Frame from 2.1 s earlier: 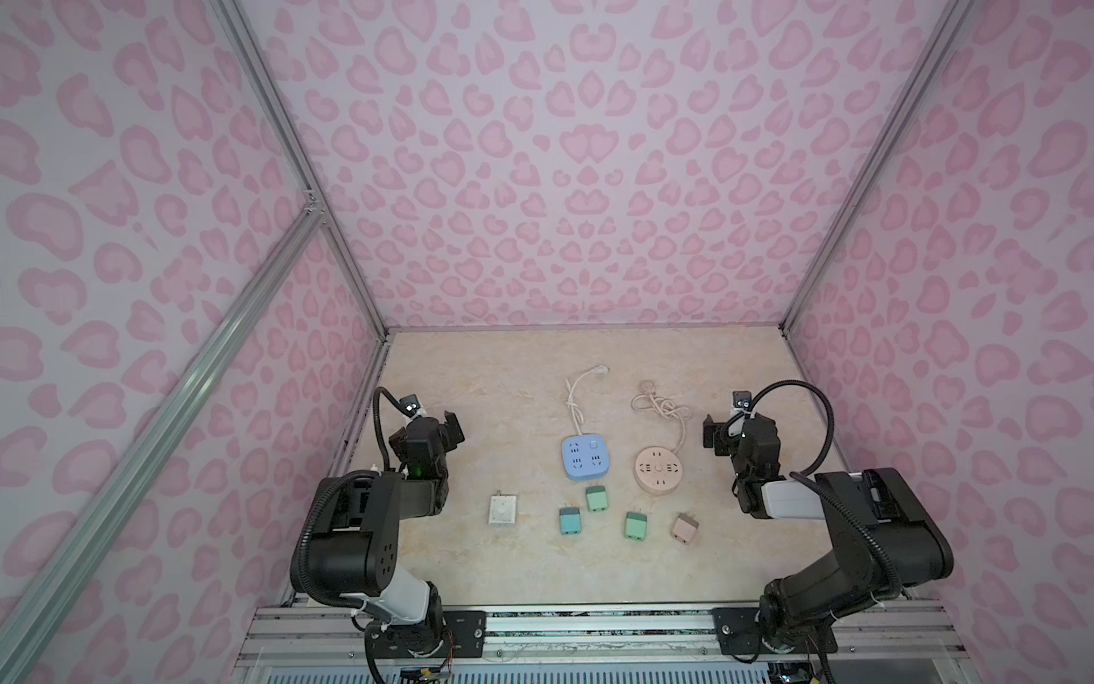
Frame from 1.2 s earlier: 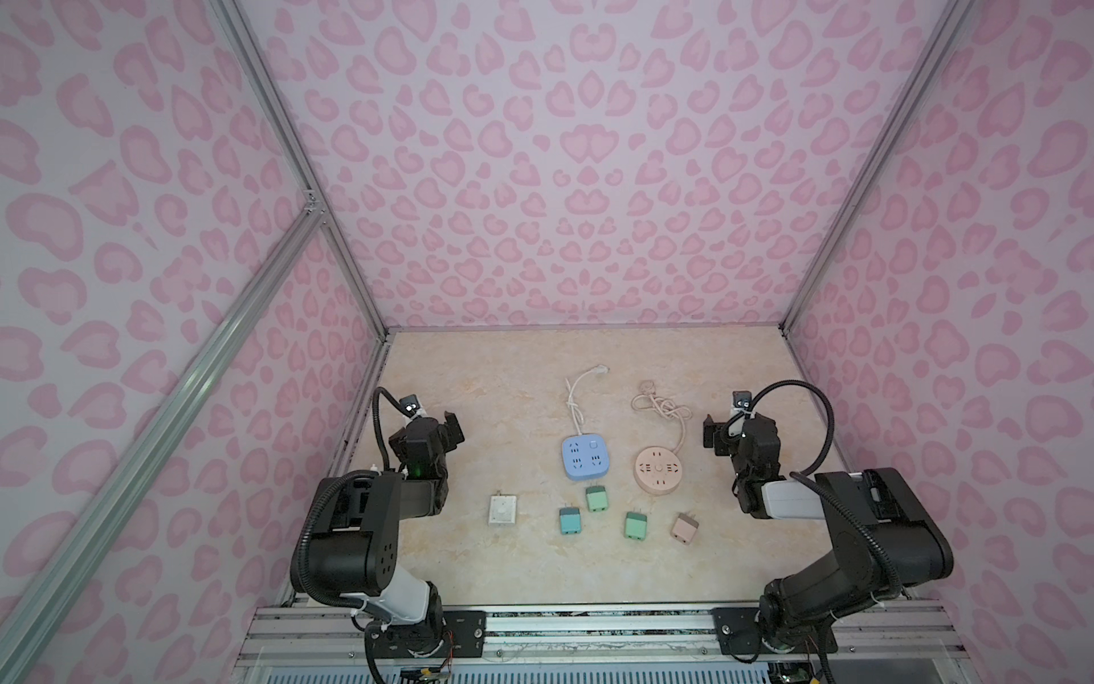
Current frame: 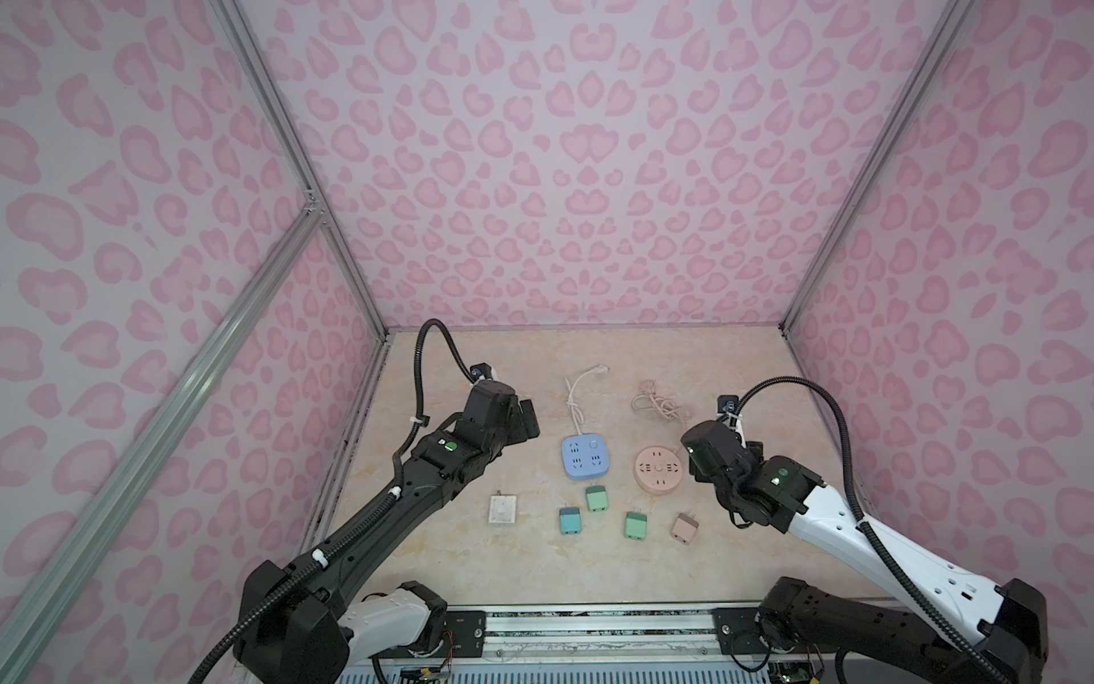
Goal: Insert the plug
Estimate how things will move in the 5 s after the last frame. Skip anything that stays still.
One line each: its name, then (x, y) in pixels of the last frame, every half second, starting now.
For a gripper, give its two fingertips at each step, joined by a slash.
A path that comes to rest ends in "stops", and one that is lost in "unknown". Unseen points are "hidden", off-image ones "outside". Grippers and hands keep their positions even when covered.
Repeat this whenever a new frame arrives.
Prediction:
pink plug adapter: (684, 528) (684, 528) (684, 528) hidden hidden hidden (621, 515) (601, 507) (598, 503) (600, 503) (592, 481)
robot's left gripper: (489, 419)/(531, 409) (524, 465)/(564, 460) (525, 463)/(565, 459) (525, 462)/(565, 458) (524, 465)/(564, 460) (534, 468)/(566, 465) (564, 484)/(591, 481) (576, 493)/(599, 488) (584, 496)/(602, 493) (599, 499)/(608, 497) (600, 495)/(608, 493)
robot's right gripper: (700, 444)/(739, 446) (699, 516)/(730, 523) (686, 515)/(713, 526) (673, 523)/(697, 533) (679, 523)/(695, 531) (654, 526)/(671, 525) (616, 525)/(629, 514) (597, 521)/(609, 508) (591, 510)/(602, 496) stops

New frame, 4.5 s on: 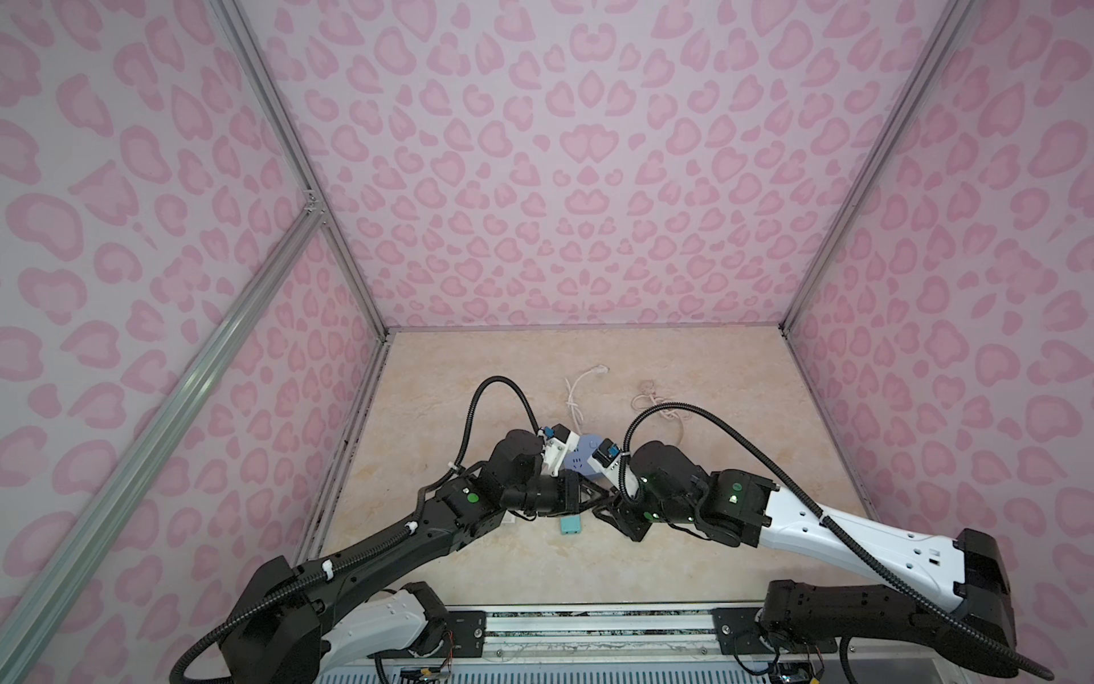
pink plug adapter: (600, 503) (591, 479) (587, 458) (595, 445) (597, 441) (597, 438) (596, 436) (595, 436) (600, 433) (610, 429) (653, 431)
robot's left gripper: (600, 499)/(608, 498) (599, 493)/(607, 491) (580, 457)/(585, 447) (591, 446)/(593, 435) (591, 443)/(592, 431) (592, 440)/(592, 428) (591, 439)/(592, 427) (590, 440)/(590, 429) (588, 439)/(588, 428) (516, 435)/(539, 408) (512, 438)/(550, 433)
robot's right gripper: (595, 511)/(606, 497) (596, 504)/(609, 489) (616, 470)/(635, 455) (607, 451)/(621, 440) (601, 450)/(614, 439) (599, 450)/(611, 436) (595, 445)/(607, 432) (587, 445)/(600, 432) (589, 443)/(598, 434) (602, 430)/(614, 426) (651, 431)/(667, 431)

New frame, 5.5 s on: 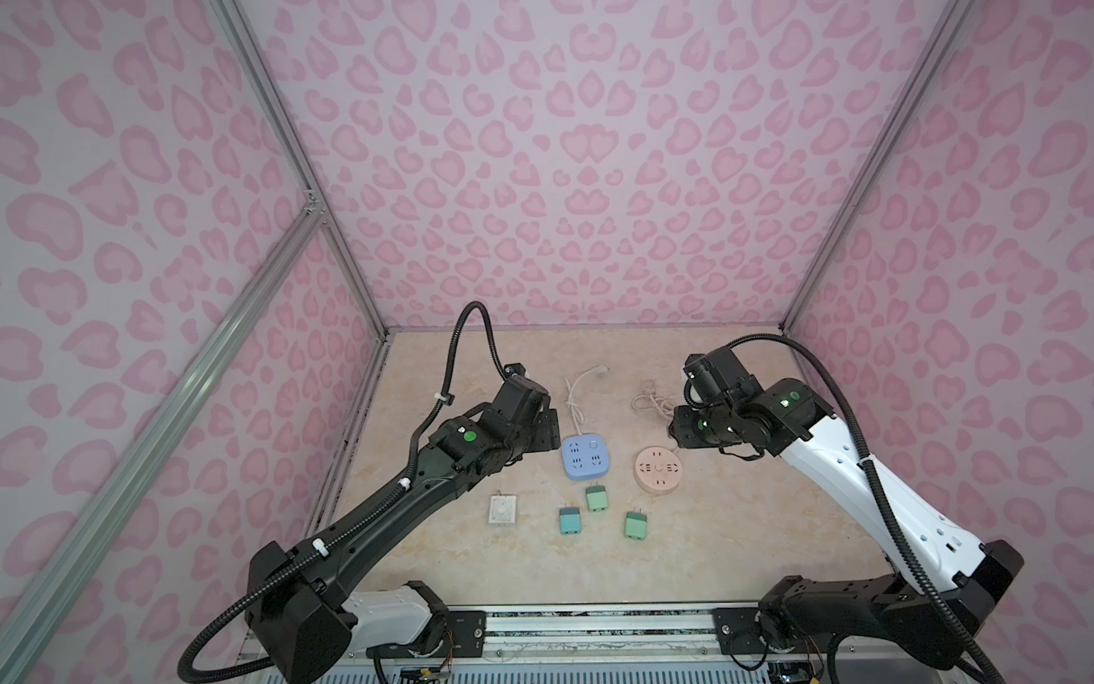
pink plug adapter: (675, 431) (680, 447) (671, 449) (664, 448) (660, 448) (659, 449) (657, 450) (656, 450) (655, 450) hidden hidden
robot's left gripper: (520, 427)/(556, 423) (524, 444)/(560, 440) (531, 459)/(565, 454) (534, 459)/(567, 453) (533, 462)/(566, 456) (534, 464)/(567, 458) (534, 466)/(568, 459) (535, 466)/(568, 460) (530, 462)/(565, 455) (517, 464)/(555, 456) (513, 460)/(549, 451)
robot's right gripper: (674, 430)/(690, 429) (680, 444)/(696, 445) (664, 446)/(679, 447) (655, 442)/(670, 442) (654, 448)/(668, 448) (652, 448)/(666, 448) (651, 450)/(665, 450) (650, 456)/(664, 455) (640, 457)/(666, 455) (651, 456)/(680, 455) (630, 486)/(659, 483)

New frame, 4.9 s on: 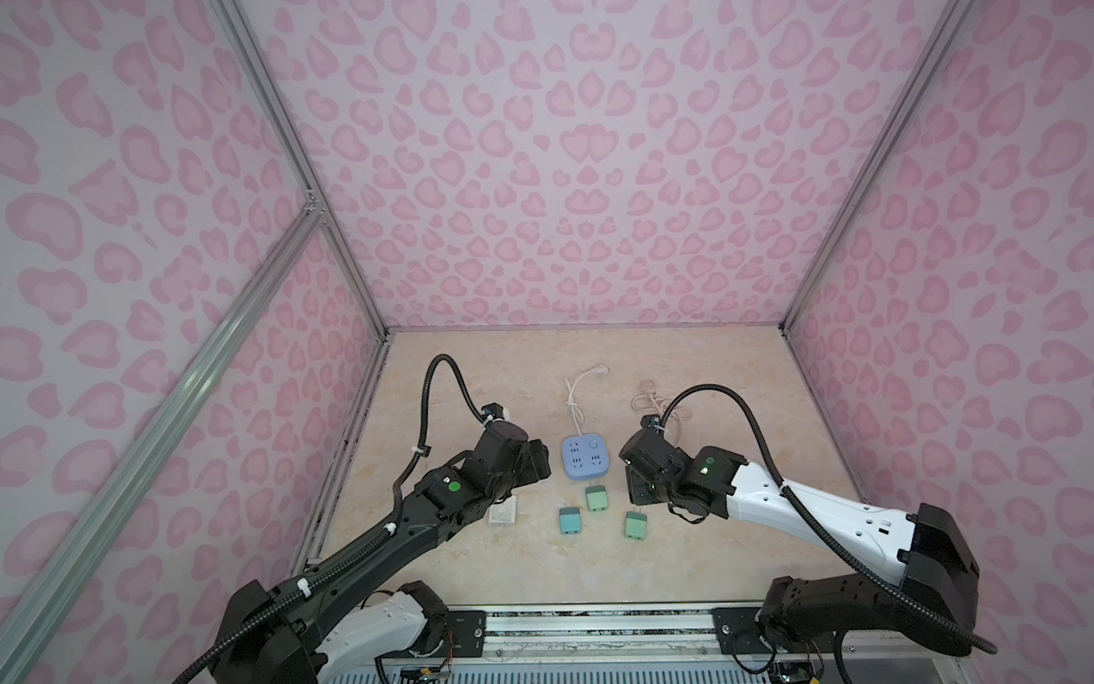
green plug adapter: (636, 525) (636, 525) (636, 525) (636, 525) hidden hidden hidden (619, 508) (610, 504) (604, 502) (601, 501)
robot's left gripper: (511, 460)/(547, 451) (517, 464)/(553, 456) (523, 465)/(557, 458) (525, 468)/(560, 460) (525, 469)/(559, 461) (526, 472)/(560, 464) (534, 478)/(567, 471) (565, 492)/(592, 488) (578, 494)/(600, 490) (590, 501)/(607, 497) (598, 498)/(608, 496)
robot's right gripper: (631, 480)/(659, 477) (620, 496)/(648, 496) (621, 503)/(648, 503) (624, 519)/(650, 520) (620, 527)/(643, 529) (622, 528)/(641, 529) (616, 520)/(629, 515) (616, 516)/(627, 506) (606, 514)/(617, 503) (598, 510)/(608, 499) (592, 510)/(603, 498)

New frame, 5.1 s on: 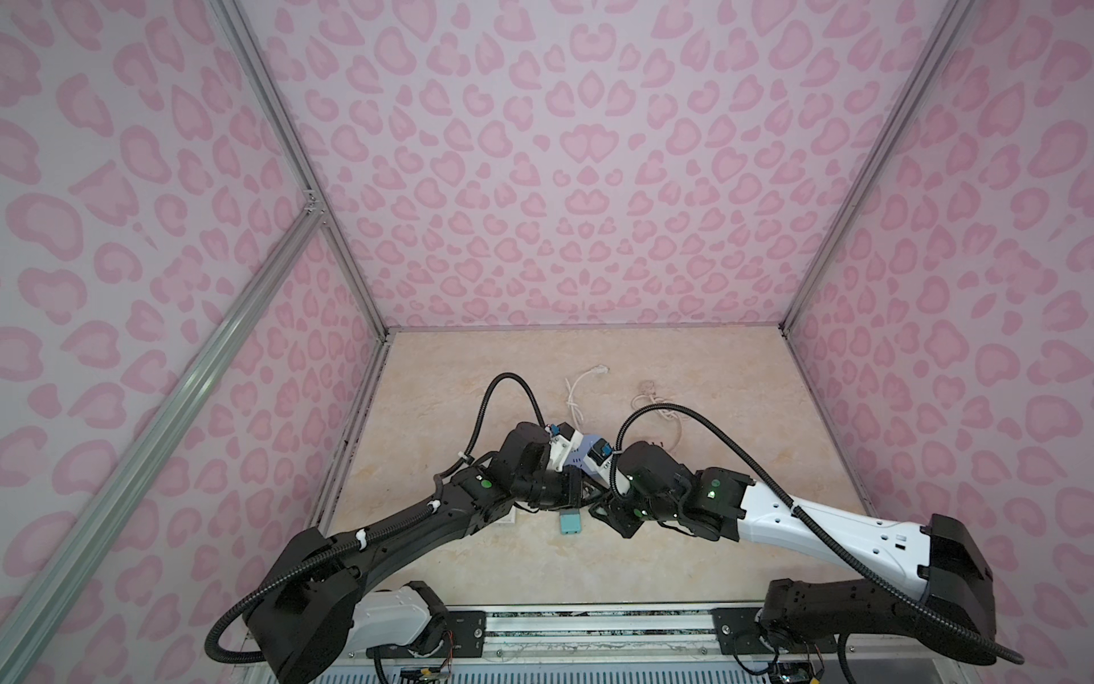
green plug adapter: (600, 501) (597, 494) (592, 471) (597, 428) (605, 409) (609, 408) (613, 410) (634, 425) (686, 463) (693, 463) (680, 463)
robot's left gripper: (600, 497)/(608, 496) (596, 498)/(605, 496) (589, 476)/(598, 473) (587, 421)/(593, 414) (595, 406)/(599, 398) (602, 405)/(605, 397) (603, 401)/(607, 392) (506, 420)/(536, 400) (471, 465)/(509, 456) (488, 467)/(523, 456) (495, 468)/(527, 456)
robot's right gripper: (592, 510)/(603, 498) (588, 510)/(601, 497) (602, 480)/(625, 467) (632, 437)/(645, 443) (624, 408)/(629, 416) (614, 403)/(615, 409) (612, 400)/(612, 403) (639, 414)/(643, 417) (688, 461)/(696, 462) (695, 458)/(703, 458) (677, 457)/(684, 457)

